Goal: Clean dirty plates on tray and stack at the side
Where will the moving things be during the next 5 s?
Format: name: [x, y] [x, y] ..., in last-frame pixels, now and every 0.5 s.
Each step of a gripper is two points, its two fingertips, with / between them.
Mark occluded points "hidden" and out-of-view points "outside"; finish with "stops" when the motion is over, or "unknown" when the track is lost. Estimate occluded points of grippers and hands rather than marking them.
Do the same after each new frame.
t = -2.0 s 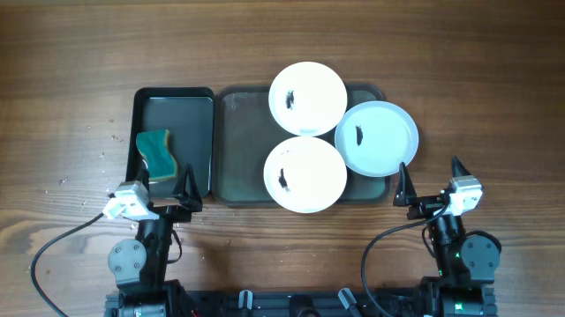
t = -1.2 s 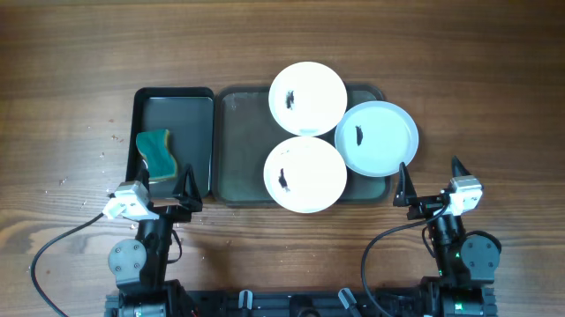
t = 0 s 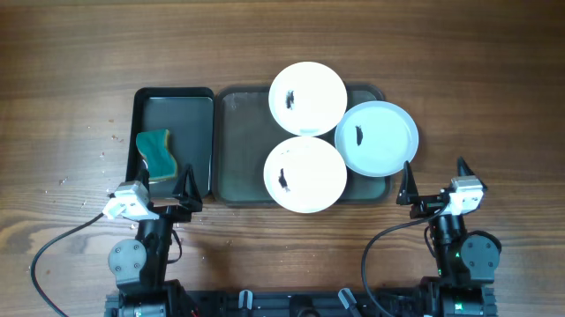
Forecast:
white plate with dark smear: [305, 174] [305, 174] [305, 174] [305, 174] [305, 174] [305, 174] [305, 174] [305, 174] [304, 174] [304, 174] [288, 170]
robot's left gripper: [146, 170]/[186, 165] [147, 170]/[187, 165] [157, 168]/[195, 168] [135, 162]/[181, 162] [118, 146]/[168, 131] [152, 144]/[184, 128] [166, 140]/[174, 136] stops
robot's right gripper: [408, 163]/[457, 159] [400, 164]/[444, 159] [393, 168]/[432, 160] [397, 142]/[438, 134] [397, 117]/[439, 116] [390, 126]/[409, 130] [344, 151]/[380, 154] [351, 166]/[360, 168] [343, 175]/[348, 176] [343, 173]/[344, 173] [328, 164]/[328, 164]

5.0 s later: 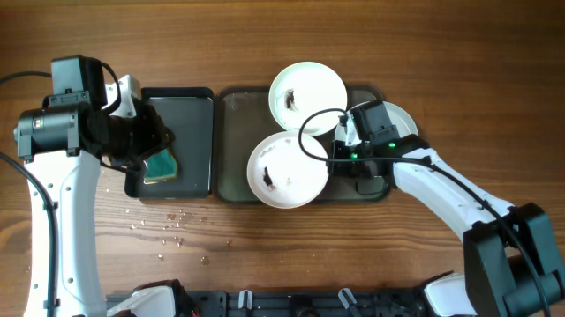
green and yellow sponge: [156, 155] [156, 155] [156, 155] [156, 155] [156, 155] [156, 155] [156, 152] [154, 139] [152, 126] [155, 121] [159, 119]
robot's left gripper: [166, 139]/[172, 136] [165, 150]/[171, 147] [157, 147]/[169, 141] [144, 148]/[163, 140] [144, 152]/[167, 143] [148, 163]/[170, 154] [154, 162]/[166, 157] [160, 151]/[160, 151] [147, 125]/[148, 125] [156, 124]/[156, 124] [158, 124]/[159, 124]
robot's right gripper: [328, 164]/[328, 164] [323, 169]/[330, 170] [319, 156]/[334, 154] [320, 162]/[337, 160] [320, 162]/[337, 160] [320, 162]/[337, 160] [320, 161]/[337, 159] [313, 161]/[343, 158] [314, 160]/[339, 157] [321, 169]/[334, 168] [324, 167]/[328, 167]

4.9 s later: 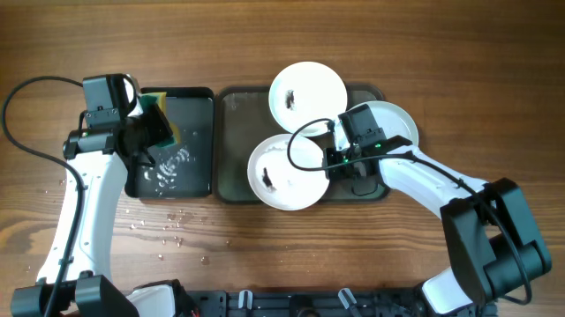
green and yellow sponge: [159, 119] [160, 120] [161, 123] [161, 125] [165, 125] [173, 123] [174, 117] [177, 103] [191, 110] [221, 118] [243, 135]
white plate with dark smear: [289, 172] [289, 172] [289, 172] [286, 165] [280, 159] [271, 156] [266, 155] stops
white plate with dark spot: [308, 99] [308, 99] [308, 99] [310, 94] [312, 89] stops
robot's left gripper: [158, 124]/[158, 124] [159, 124]/[159, 124] [159, 127]/[159, 127] [160, 130]/[160, 130] [161, 131]/[161, 131] [173, 128]/[173, 128] [173, 122]/[173, 122] [177, 105]/[177, 105] [185, 115]/[185, 115] [220, 121]/[220, 121] [246, 140]/[247, 140]
robot's right gripper: [324, 167]/[328, 166] [325, 161]/[325, 161] [325, 161]/[325, 161] [325, 162]/[326, 162] [320, 153]/[321, 153] [308, 155]/[308, 155] [299, 155]/[307, 157] [299, 152]/[307, 153] [306, 152]/[313, 153] [304, 149]/[311, 149] [301, 151]/[310, 152]

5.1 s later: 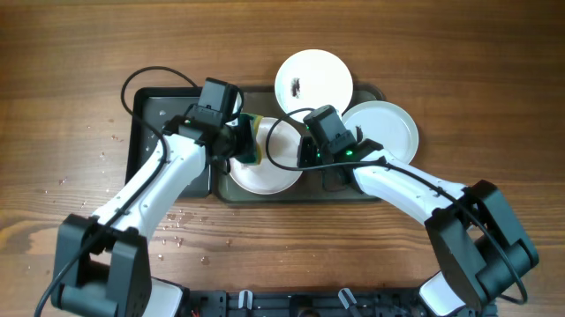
green and yellow sponge: [247, 139] [245, 144] [244, 145] [245, 148] [248, 150] [259, 152] [265, 147] [251, 134] [251, 143] [258, 144] [275, 144]
robot's left gripper: [247, 142]/[247, 142] [245, 147]/[245, 147] [244, 147]/[244, 147] [244, 152]/[244, 152] [251, 154]/[251, 154] [268, 159]/[268, 159] [272, 140]/[272, 140] [252, 135]/[252, 135] [251, 145]/[251, 145] [264, 150]/[264, 150] [277, 150]/[277, 150]

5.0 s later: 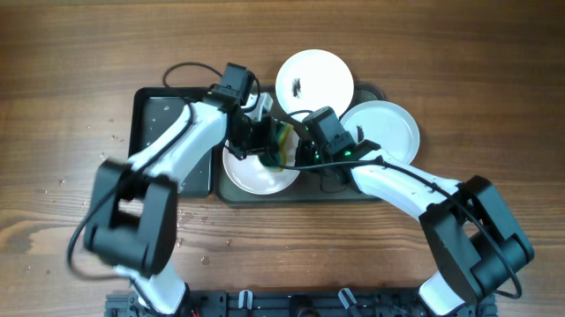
green and yellow sponge: [275, 144] [253, 153] [246, 154] [264, 159] [273, 153] [251, 146] [253, 144] [260, 130] [226, 128] [179, 137] [185, 154]
robot's left gripper: [277, 150]/[277, 150] [255, 155]/[255, 155] [247, 157]/[247, 157] [271, 164]/[271, 164] [274, 156]/[274, 156] [252, 149]/[252, 149] [254, 149]/[254, 149] [266, 149]/[266, 149] [212, 120]/[212, 120] [176, 140]/[177, 140] [166, 154]/[198, 141]

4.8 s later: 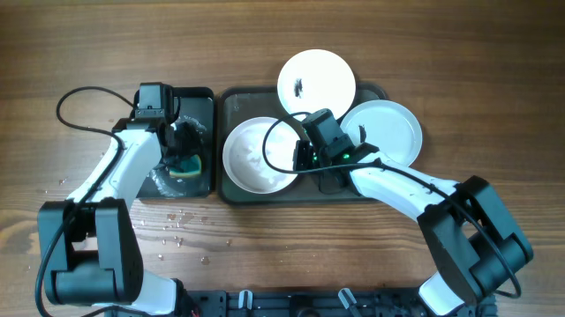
green and yellow sponge: [185, 153] [185, 154] [187, 156] [189, 154] [191, 150] [200, 139] [208, 128] [242, 147] [255, 149] [270, 144] [223, 136]
robot's left gripper: [169, 156]/[196, 145] [170, 157]/[194, 147] [180, 163]/[191, 158] [185, 159]/[193, 156] [186, 145]/[186, 145] [181, 131]/[181, 131] [199, 124]/[199, 124] [249, 148]/[249, 148] [257, 151]/[258, 151] [275, 153]/[275, 153] [187, 112]/[187, 112]

